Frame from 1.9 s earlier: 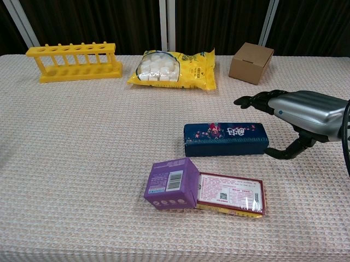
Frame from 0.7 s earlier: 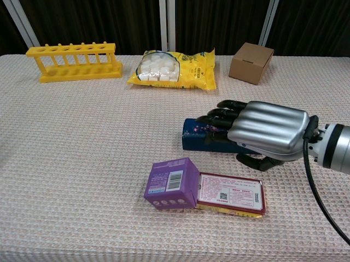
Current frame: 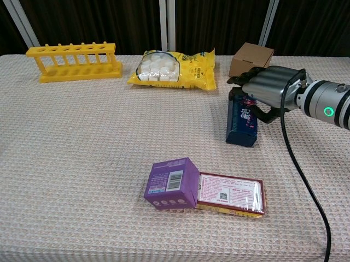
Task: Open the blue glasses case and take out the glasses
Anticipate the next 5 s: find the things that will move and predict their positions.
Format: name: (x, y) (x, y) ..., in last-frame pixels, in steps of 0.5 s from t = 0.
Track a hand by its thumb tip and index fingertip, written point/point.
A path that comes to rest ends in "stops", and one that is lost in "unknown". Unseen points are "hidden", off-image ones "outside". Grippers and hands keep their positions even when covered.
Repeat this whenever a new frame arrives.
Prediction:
blue glasses case: (242, 117) (246, 116) (246, 116) (235, 111) (237, 111) (238, 112) (237, 112) (236, 114) (230, 119) (247, 129) (268, 136)
silver and black robot hand: (250, 108)/(231, 99) (290, 117)/(266, 95) (259, 127)/(228, 85) (231, 120)/(206, 81) (249, 117)/(231, 98) (246, 110)/(229, 97) (231, 93)/(213, 85) (244, 102)/(223, 100) (251, 123)/(228, 124) (283, 117)/(259, 119) (304, 103)/(280, 104)

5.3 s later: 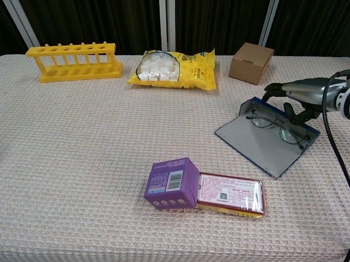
blue glasses case: (267, 136) (265, 144) (265, 145) (265, 144) (257, 134) (242, 115) (233, 107) stops
wire-rimmed glasses: (279, 126) (259, 129) (253, 130) (252, 130) (247, 119) (238, 106) (236, 115) (238, 119) (238, 119) (237, 118) (220, 118)
silver and black robot hand: (287, 104)/(264, 102) (261, 116)/(239, 107) (259, 121)/(242, 110) (257, 121)/(247, 114) (250, 108)/(243, 104) (240, 89)/(235, 83) (235, 85)/(227, 70) (246, 101)/(234, 84) (245, 114)/(236, 104) (238, 115)/(234, 111) (221, 115)/(219, 113)

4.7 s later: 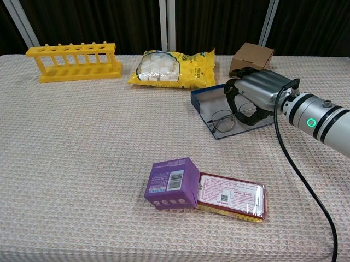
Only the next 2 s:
wire-rimmed glasses: (236, 117) (210, 118) (169, 134) stops
silver and black robot hand: (237, 114)/(235, 112) (211, 116)/(209, 114) (171, 129)/(158, 119) (226, 88)/(200, 46) outside

